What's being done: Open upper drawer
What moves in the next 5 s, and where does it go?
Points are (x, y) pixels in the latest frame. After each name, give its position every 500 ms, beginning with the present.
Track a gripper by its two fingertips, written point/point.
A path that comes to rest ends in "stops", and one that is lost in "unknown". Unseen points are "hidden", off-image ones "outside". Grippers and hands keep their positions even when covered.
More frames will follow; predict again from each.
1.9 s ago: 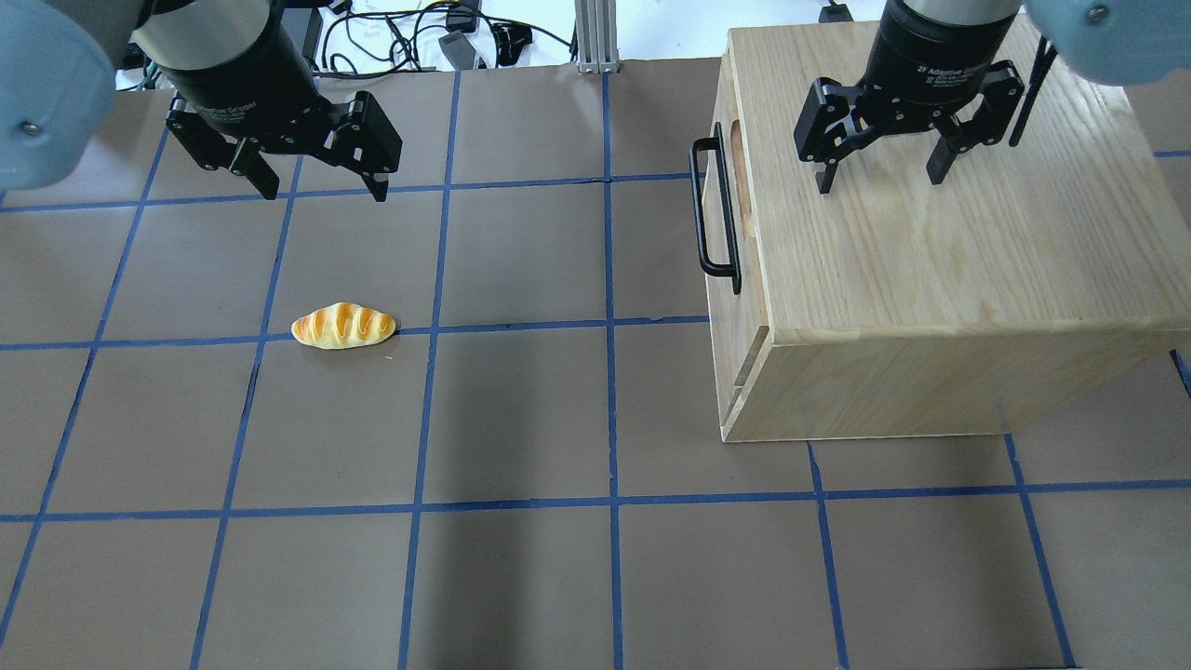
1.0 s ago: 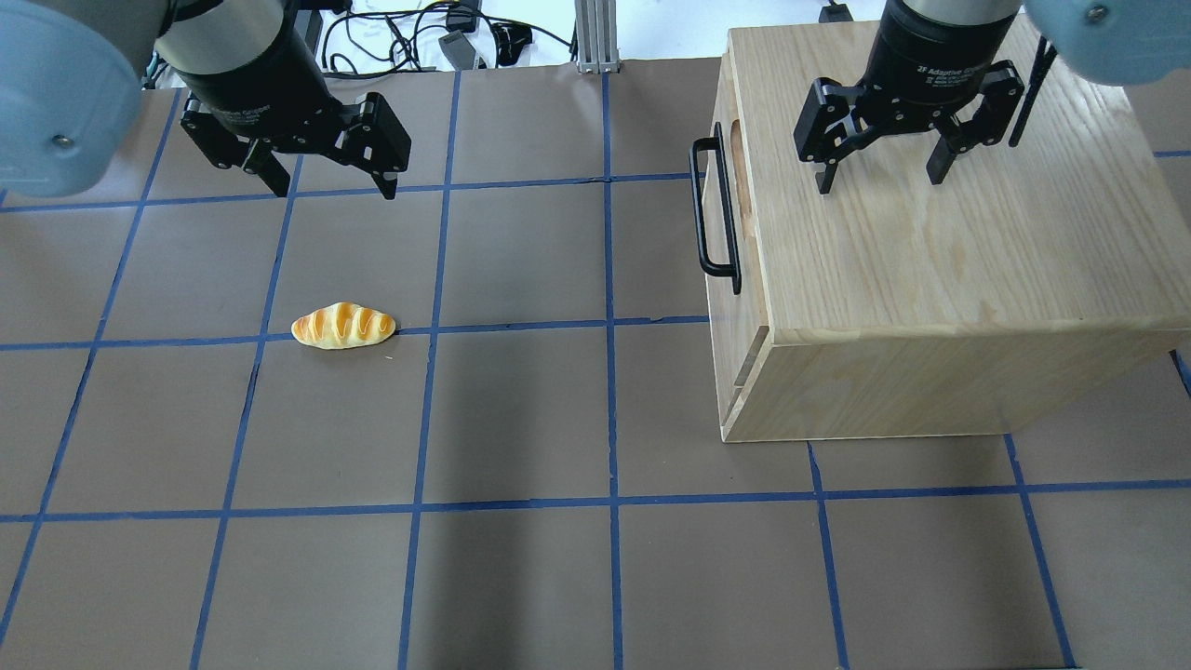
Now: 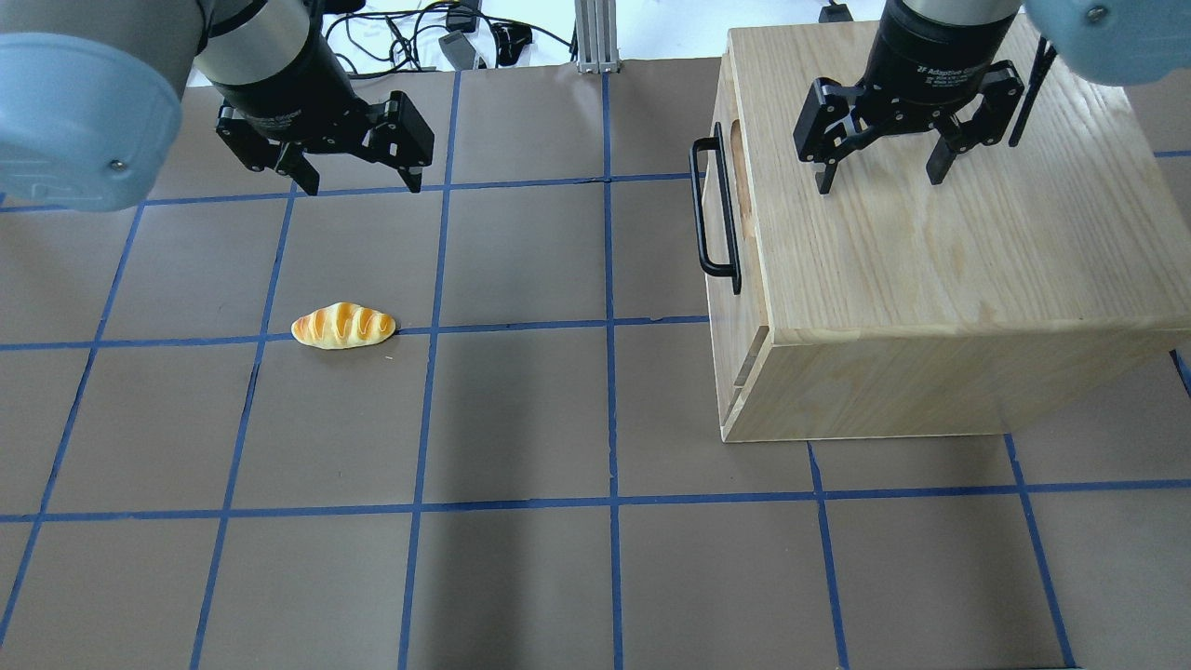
wooden upper drawer with black handle: (886, 218) (886, 218) (886, 218) (886, 218) (886, 218) (886, 218) (885, 218) (881, 218) (862, 219) (841, 220) (805, 221)
robot's left gripper: (322, 187)/(416, 184) (468, 180)/(553, 151) (576, 193)/(654, 159) (609, 212)/(684, 178) (636, 234)/(712, 201) (636, 240)/(712, 209) (635, 242)/(711, 214) (630, 244)/(706, 220) (615, 246)/(691, 229) (594, 237)/(669, 219) (557, 225)/(631, 206)

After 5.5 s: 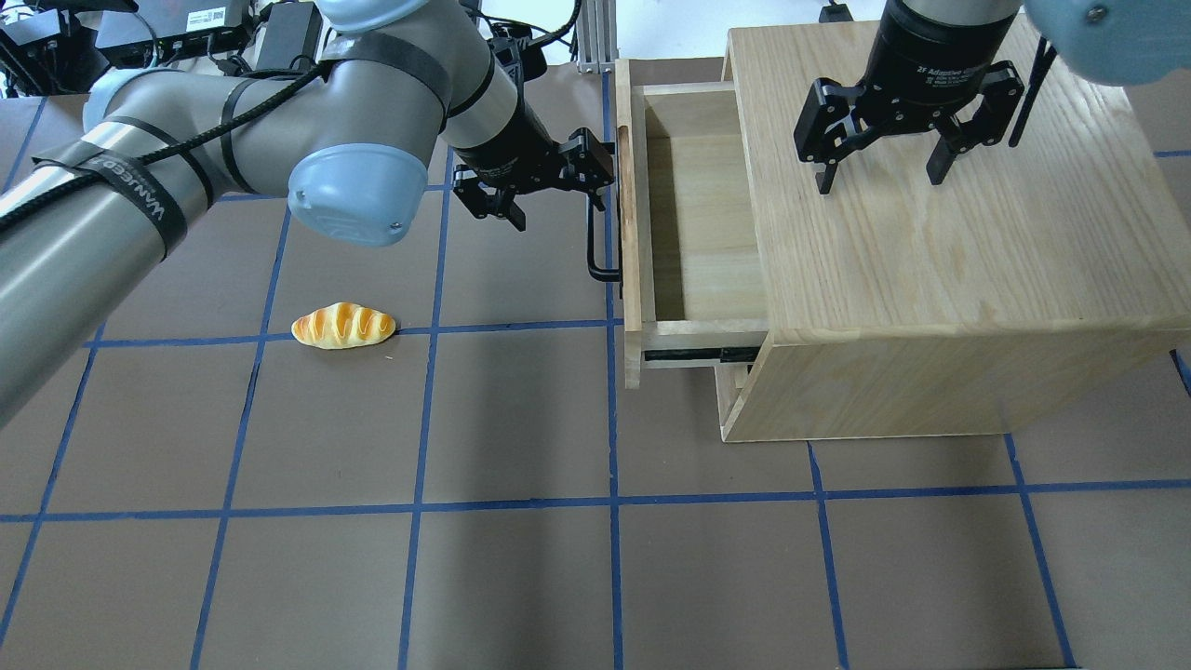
wooden upper drawer with black handle: (772, 222) (742, 223) (727, 223) (709, 223) (690, 225) (668, 225) (660, 225) stops
robot's left gripper: (527, 222)/(600, 204) (487, 222)/(560, 204) (479, 226)/(552, 209) (464, 229)/(537, 212) (453, 234)/(526, 219) (426, 229)/(499, 214) (400, 219)/(475, 202) (275, 199)/(365, 189) (209, 193)/(311, 191) (213, 185)/(315, 184) (216, 177)/(317, 177)

